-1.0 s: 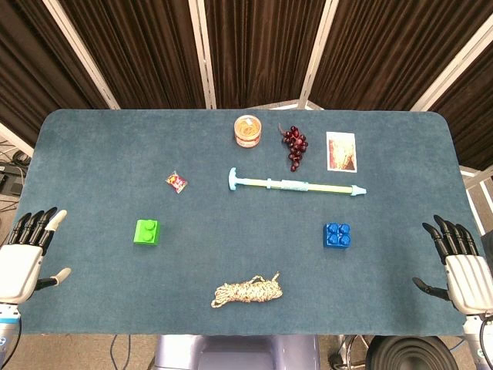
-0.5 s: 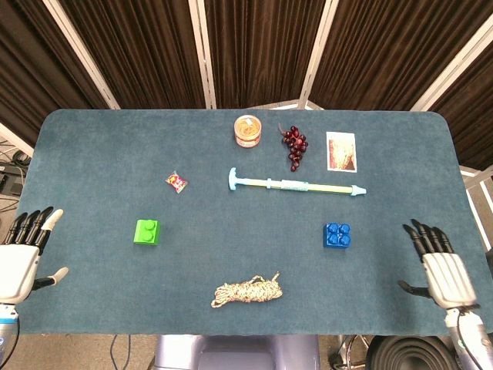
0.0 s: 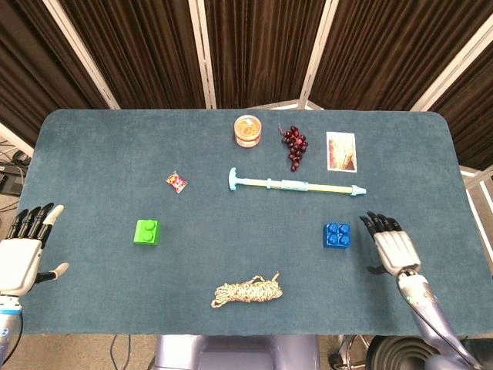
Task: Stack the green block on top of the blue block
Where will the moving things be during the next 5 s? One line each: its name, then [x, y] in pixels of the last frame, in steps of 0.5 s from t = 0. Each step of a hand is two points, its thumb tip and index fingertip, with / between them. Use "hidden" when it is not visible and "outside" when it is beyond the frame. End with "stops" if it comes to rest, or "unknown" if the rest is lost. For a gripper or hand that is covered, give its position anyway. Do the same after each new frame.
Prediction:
blue block: [337, 235] [337, 235] [317, 233] [268, 234] [234, 239] [231, 226] [232, 222] stops
left hand: [66, 265]/[62, 207] [66, 263]/[61, 204] [65, 261]/[59, 202] [59, 258]/[50, 199] [55, 257]/[45, 199] [55, 256]/[45, 198] [58, 257]/[49, 199] [72, 261]/[69, 204] [97, 259]/[102, 204] [126, 248]/[142, 199] [140, 249]/[159, 204]
right hand: [367, 268]/[360, 217] [354, 256]/[347, 218] [330, 247]/[322, 216] [283, 244]/[268, 216] [251, 244]/[228, 221] [248, 232]/[225, 208] [263, 230]/[234, 193] [344, 244]/[331, 193] [400, 266]/[401, 209] [413, 277]/[421, 222] [414, 274]/[421, 220]

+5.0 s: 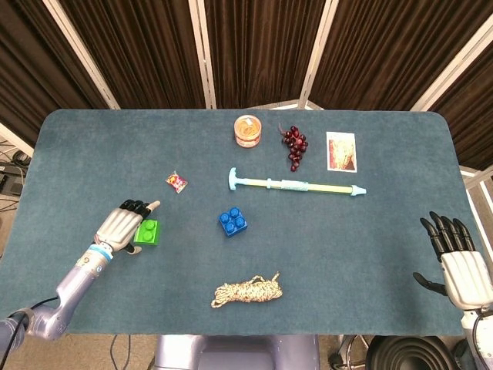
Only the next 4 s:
green block: [146, 232] [151, 232] [188, 219] [220, 212] [230, 219] stops
left hand: [139, 249]/[159, 203] [145, 248]/[159, 215] [177, 231]/[203, 205] [206, 218]/[239, 203] [217, 224]/[251, 214] [220, 226]/[253, 217] [221, 226]/[255, 216] [219, 218]/[264, 205] [196, 198]/[239, 168]
right hand: [414, 274]/[421, 220] [412, 274]/[420, 220] [416, 268]/[426, 214] [425, 263]/[440, 209] [435, 262]/[453, 208] [437, 261]/[455, 207] [437, 262]/[455, 208] [434, 262]/[452, 208] [429, 265]/[446, 210]

